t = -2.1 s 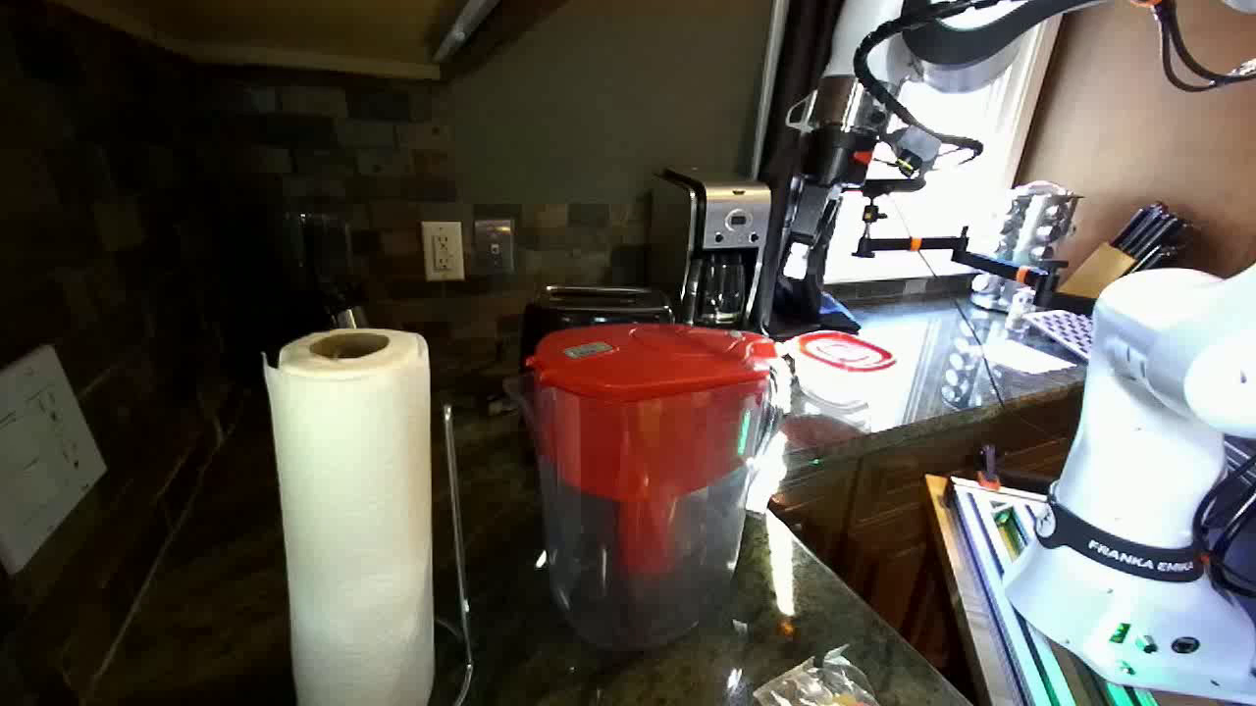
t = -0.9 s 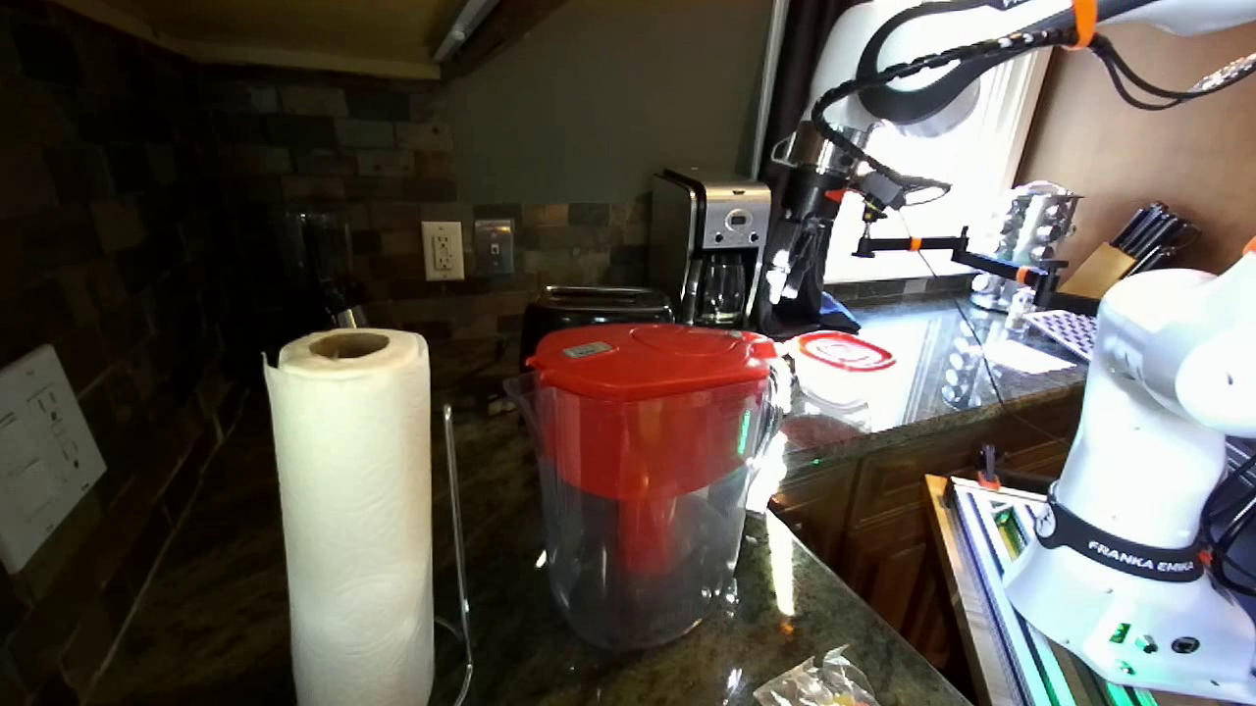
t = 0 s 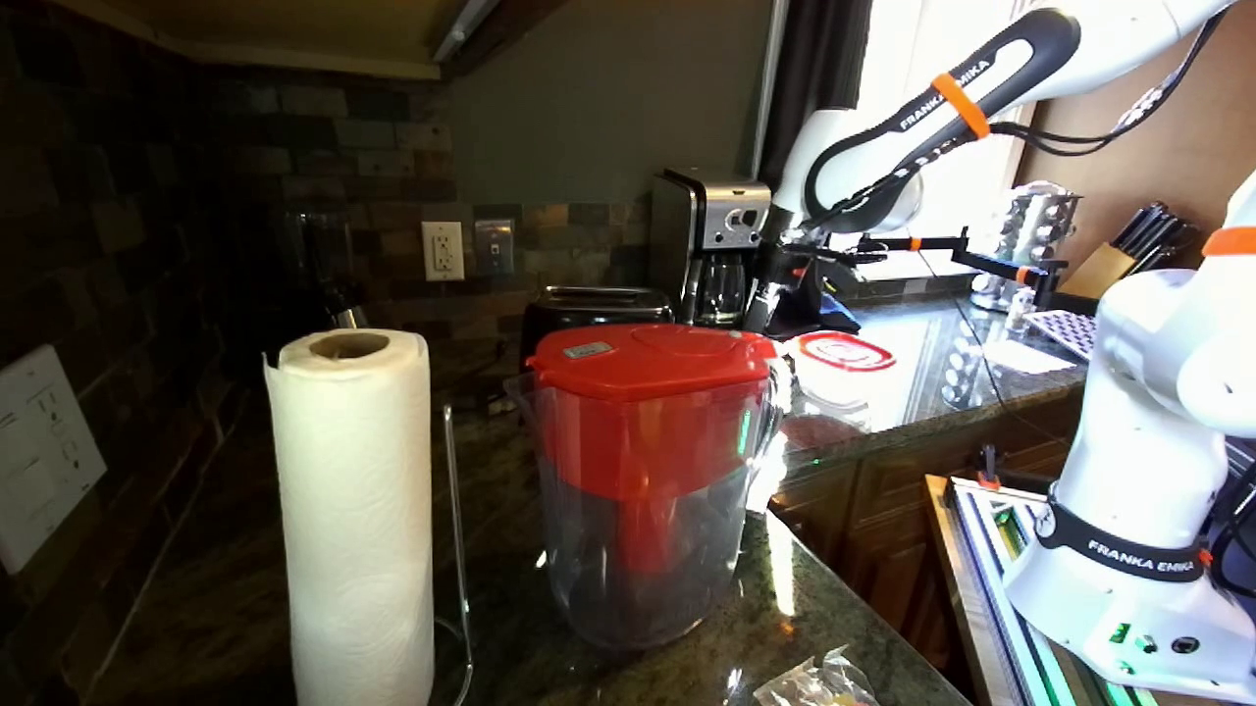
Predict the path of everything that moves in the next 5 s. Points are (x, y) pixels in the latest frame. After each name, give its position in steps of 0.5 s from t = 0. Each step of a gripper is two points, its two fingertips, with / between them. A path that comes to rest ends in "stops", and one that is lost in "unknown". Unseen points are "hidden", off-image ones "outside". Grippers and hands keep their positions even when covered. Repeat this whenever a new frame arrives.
gripper: (749, 339)/(742, 357) (743, 353)/(742, 373) (737, 351)/(737, 371) (720, 346)/(721, 363) (707, 350)/(707, 367) (697, 359)/(696, 377) (687, 360)/(686, 379) (687, 364)/(686, 384) (683, 368)/(681, 385) stops

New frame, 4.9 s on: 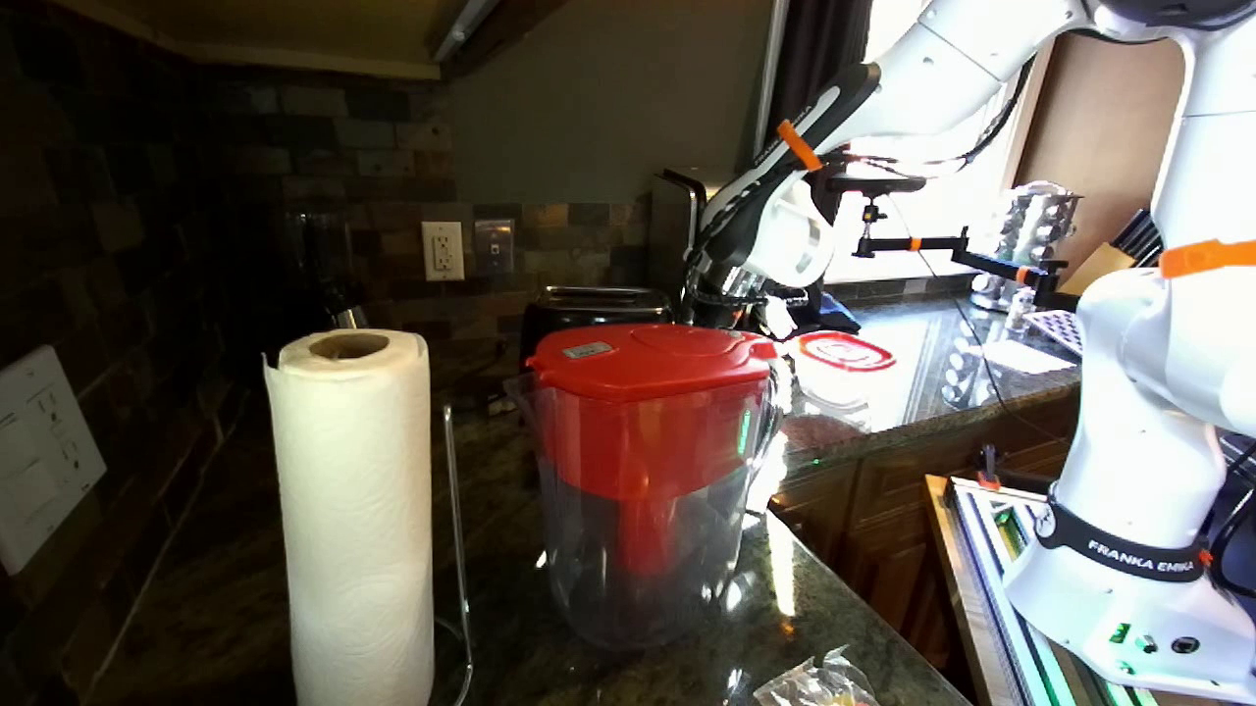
gripper: (680, 374)/(679, 387) (679, 378)/(678, 388) (678, 380)/(678, 387) (678, 382)/(678, 386) (680, 384)/(680, 384) (680, 382)/(680, 383) (680, 375)/(680, 376) (676, 361)/(676, 361) (679, 356)/(677, 364) (689, 349)/(687, 370) (692, 355)/(692, 376)

